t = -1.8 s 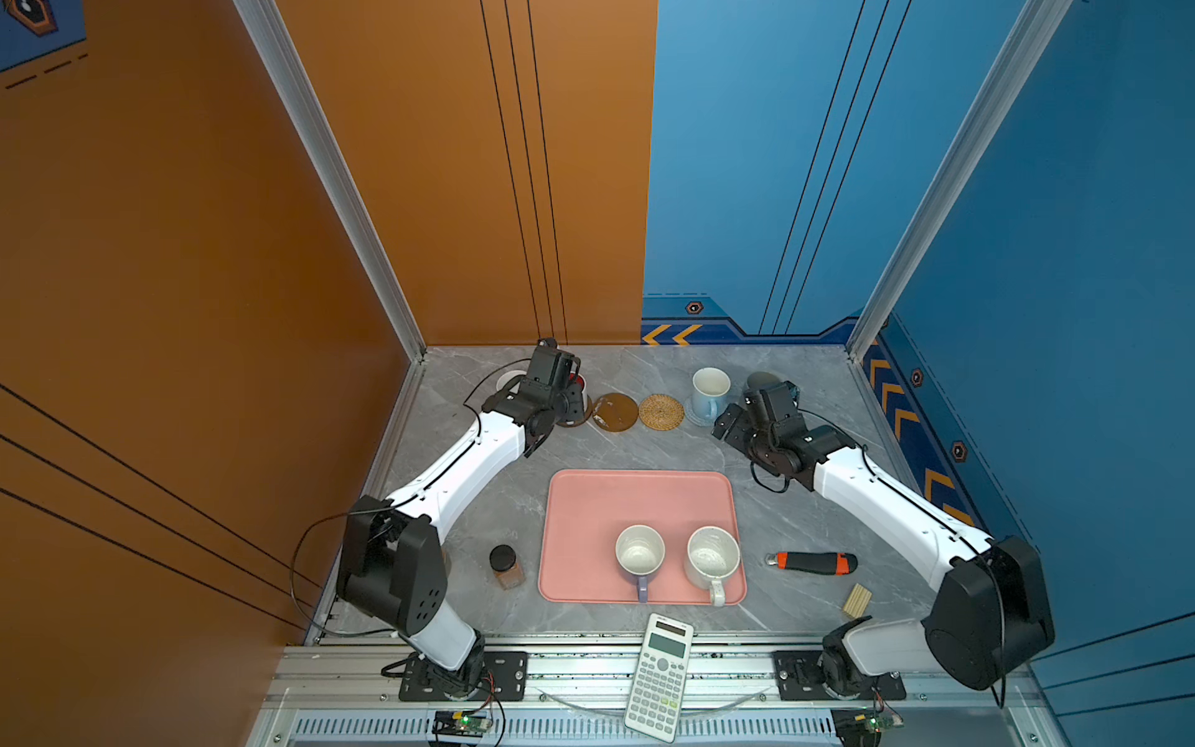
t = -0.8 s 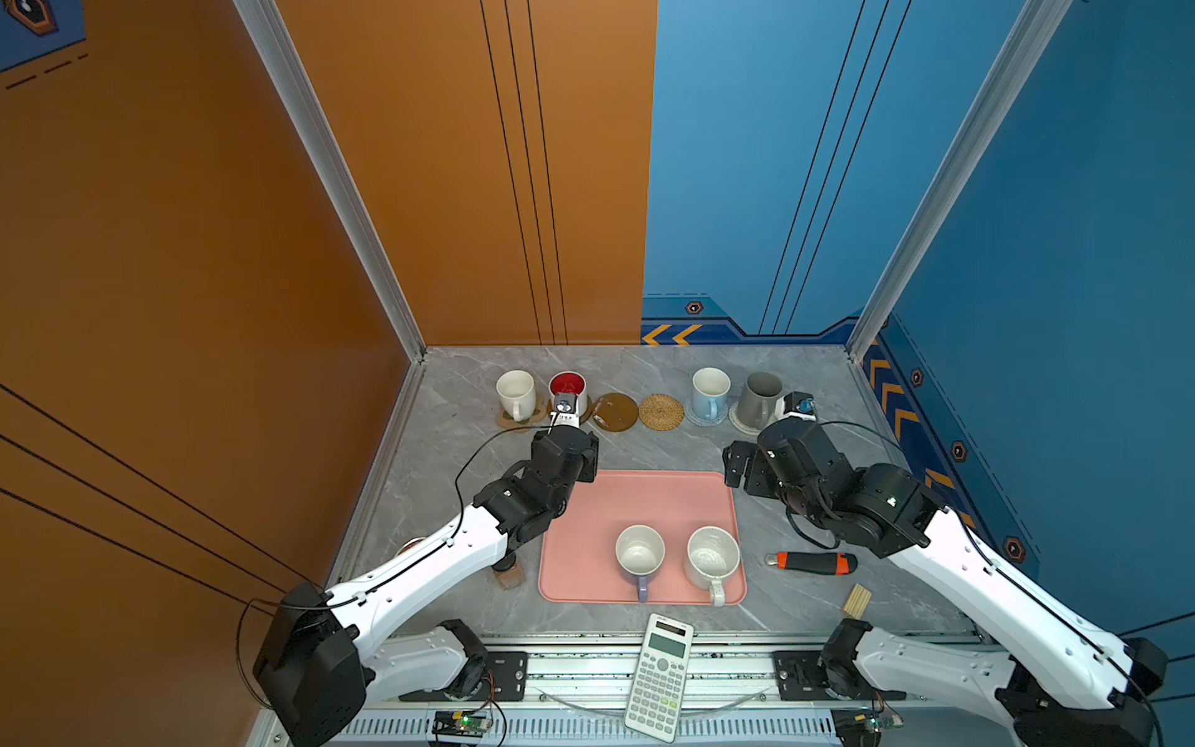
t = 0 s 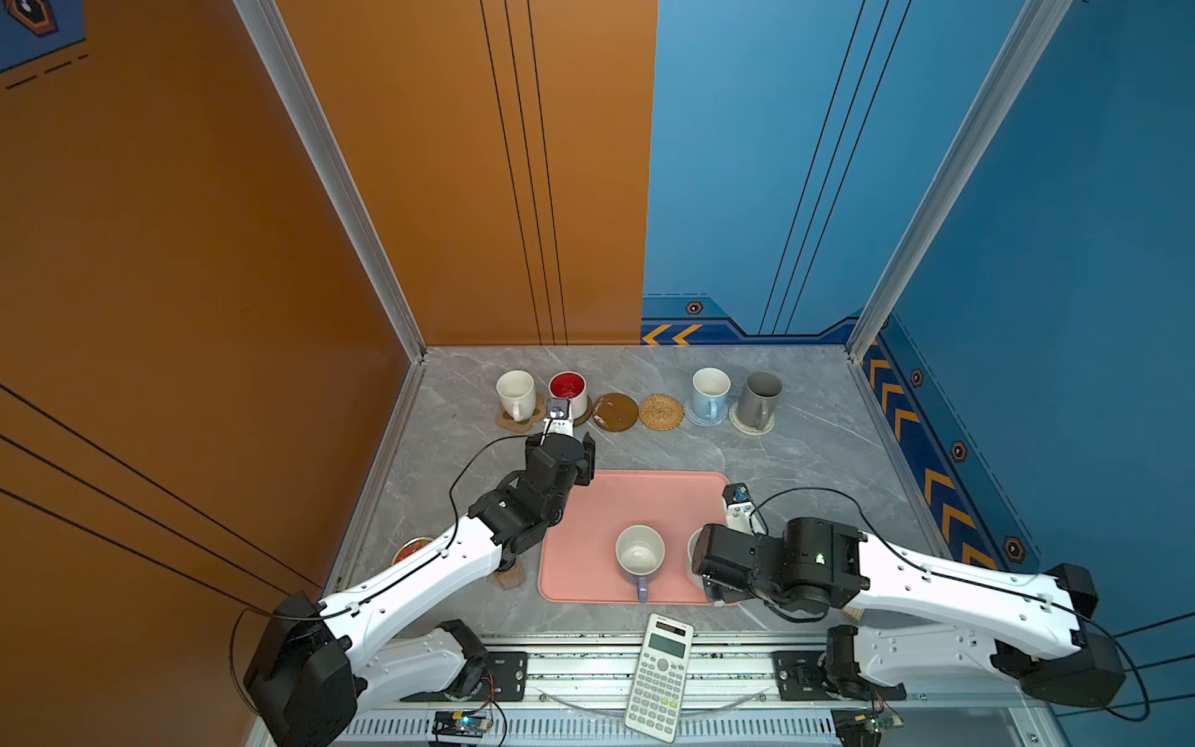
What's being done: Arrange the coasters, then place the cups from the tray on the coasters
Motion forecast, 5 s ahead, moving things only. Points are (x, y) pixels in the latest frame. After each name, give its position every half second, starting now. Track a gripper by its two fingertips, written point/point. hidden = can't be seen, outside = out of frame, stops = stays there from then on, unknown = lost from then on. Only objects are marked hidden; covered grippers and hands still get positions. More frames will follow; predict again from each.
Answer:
white mug: (711, 558) (711, 558) (711, 558) (711, 558) (712, 558) (712, 555) (713, 553) (713, 547) (710, 525) hidden (676, 450)
robot's right gripper: (706, 570)/(760, 560) (704, 596)/(746, 592) (706, 595)/(734, 594) (710, 593)/(729, 593) (708, 594)/(726, 594) (713, 594)/(719, 594) (714, 593)/(720, 593) (716, 585)/(723, 585) (712, 563)/(719, 563) (701, 527)/(708, 526) (685, 492)/(691, 490)

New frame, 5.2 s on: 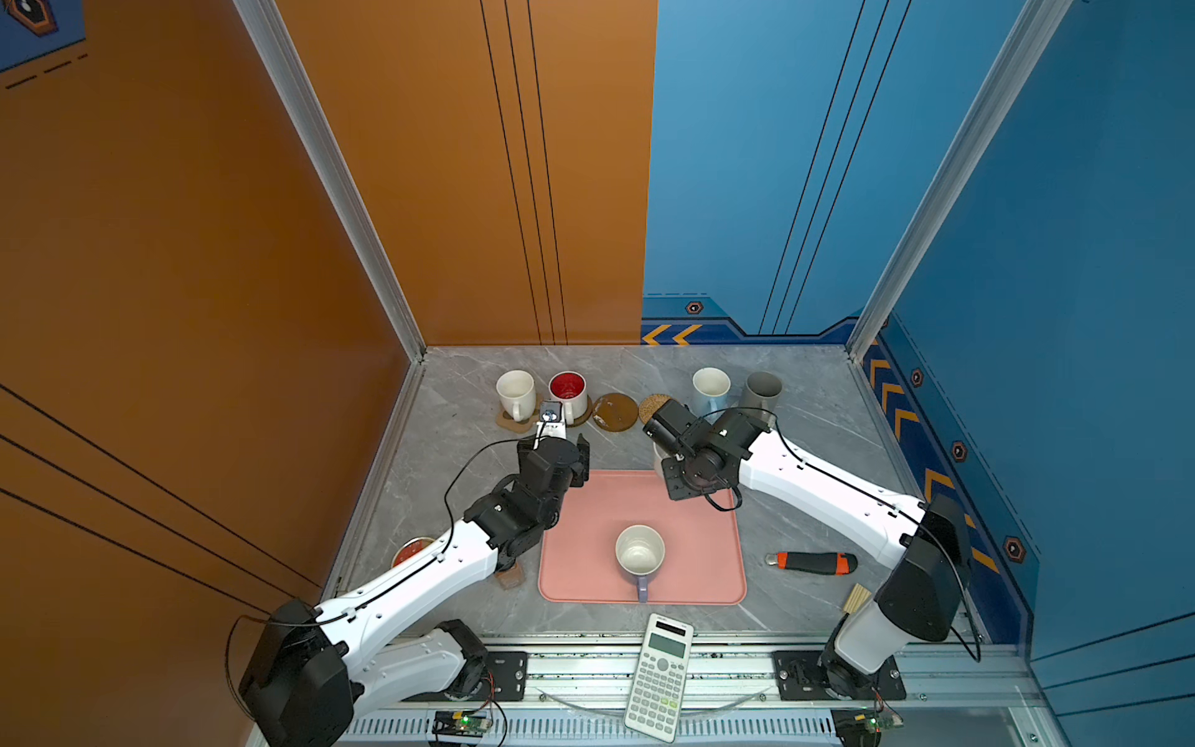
white mug: (676, 450) (674, 436) (672, 421) (670, 407) (665, 402) stops
robot's right gripper: (684, 483)/(691, 481) (682, 455)/(688, 454) (683, 441)/(689, 441) (675, 430)/(681, 430) (669, 425)/(675, 424) (664, 413)/(669, 413) stops

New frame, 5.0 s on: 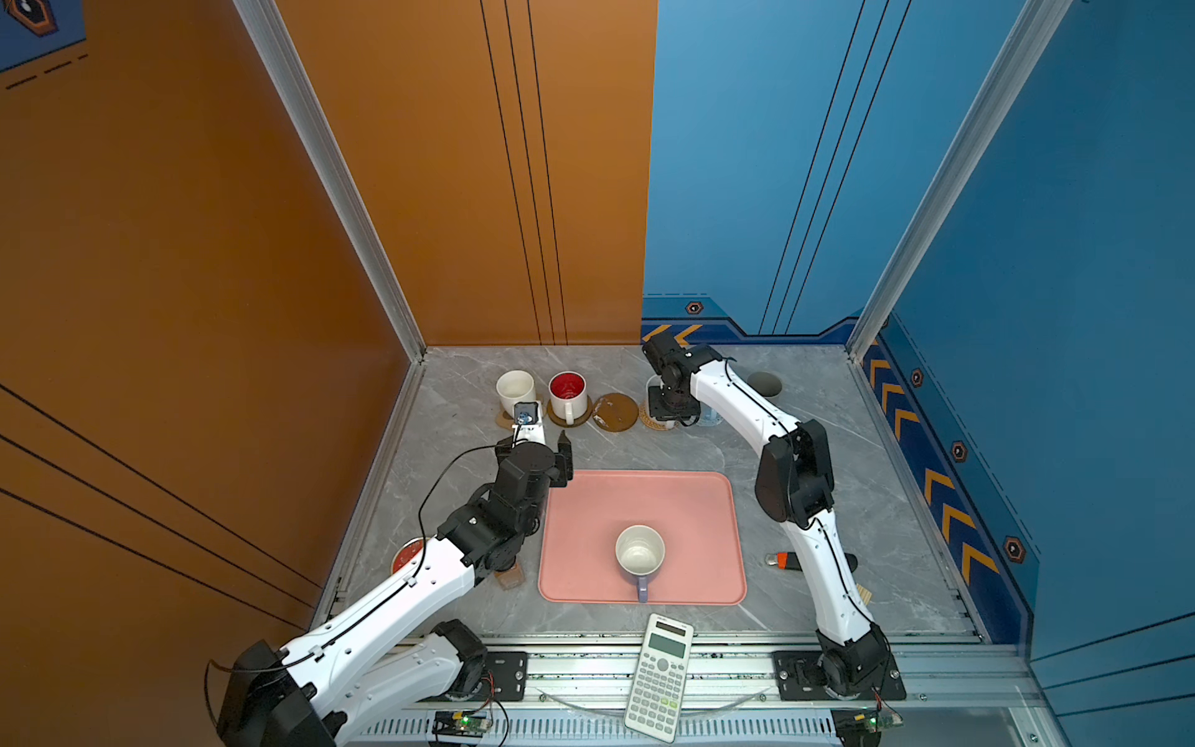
robot's left gripper: (523, 434)/(562, 434) (522, 434)/(561, 433) (525, 436)/(564, 436) (557, 436)/(594, 443) (591, 488)/(626, 510) (606, 537)/(640, 563) (615, 577)/(649, 601) (619, 582)/(651, 599) (616, 579)/(645, 591) (619, 579)/(638, 586) (620, 578)/(635, 585)
robot's right gripper: (662, 416)/(673, 416) (650, 419)/(681, 417) (652, 411)/(688, 408) (658, 408)/(704, 407) (677, 417)/(729, 420) (692, 409)/(744, 419) stops

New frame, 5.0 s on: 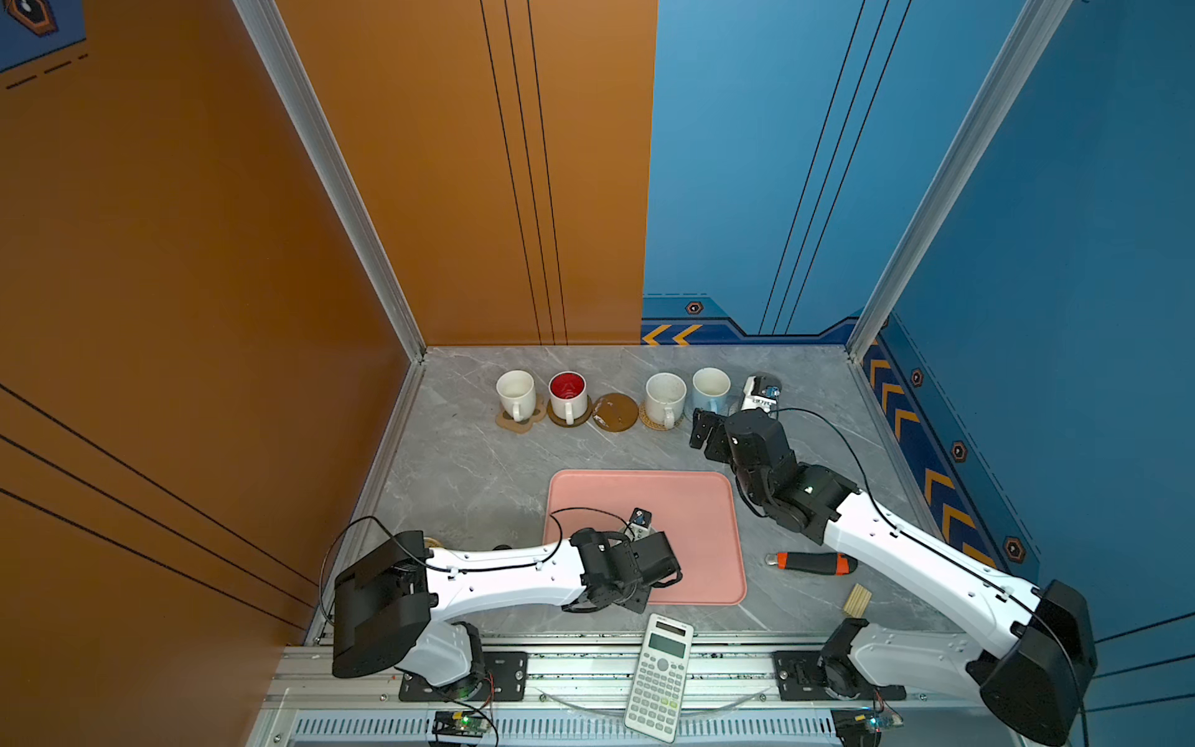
robot's left gripper: (620, 578)/(635, 585) (621, 579)/(634, 584) (623, 580)/(632, 584) (626, 580)/(633, 583) (626, 577)/(633, 581) (625, 570)/(632, 573) (614, 544)/(621, 547) (610, 494)/(617, 496) (610, 466)/(617, 467) (611, 442)/(617, 443) (611, 422)/(617, 423)
robot's right gripper: (698, 412)/(747, 424) (697, 413)/(745, 425) (704, 412)/(753, 425) (704, 412)/(753, 425) (705, 412)/(753, 425) (703, 414)/(751, 427) (705, 415)/(753, 428) (708, 414)/(755, 427) (710, 415)/(758, 428) (725, 416)/(773, 432) (735, 418)/(783, 435)

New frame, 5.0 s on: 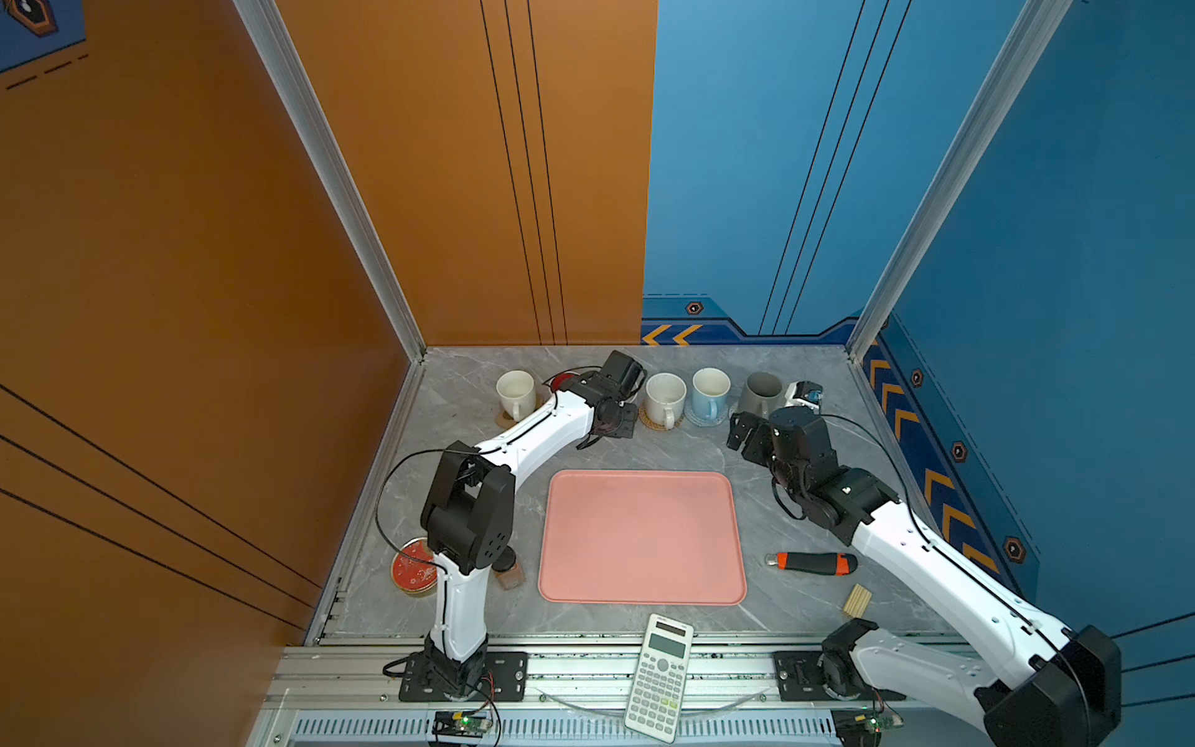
robot's left gripper: (611, 422)/(617, 423) (607, 412)/(613, 413) (608, 416)/(614, 417) (609, 416)/(615, 417) (608, 421)/(614, 421) (608, 421)/(614, 421) (605, 416)/(623, 418) (599, 411)/(629, 414) (592, 398)/(629, 404) (554, 401)/(603, 413) (486, 423)/(542, 430)
robot's right gripper: (735, 418)/(783, 435) (737, 418)/(784, 436) (739, 419)/(786, 436) (740, 418)/(786, 436) (739, 419)/(785, 437) (739, 419)/(785, 437) (739, 419)/(785, 437) (738, 420)/(784, 438) (737, 422)/(783, 440) (729, 423)/(777, 438) (755, 425)/(809, 435)

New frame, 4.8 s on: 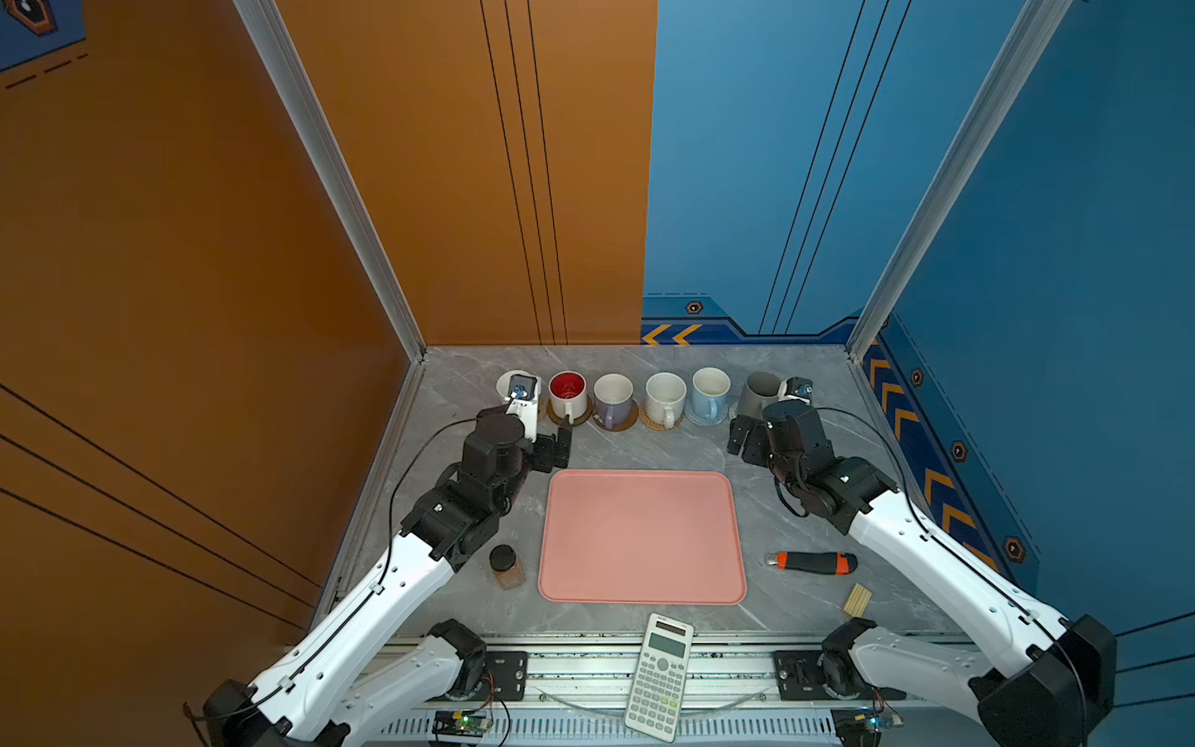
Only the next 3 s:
robot's left gripper: (514, 408)/(568, 419) (453, 450)/(510, 449) (441, 471)/(493, 466) (440, 471)/(489, 464) (451, 464)/(499, 459) (466, 462)/(511, 460) (465, 448)/(509, 445)
robot's right gripper: (735, 424)/(786, 436) (781, 434)/(837, 443) (806, 443)/(859, 459) (796, 449)/(846, 461) (787, 443)/(837, 454) stops

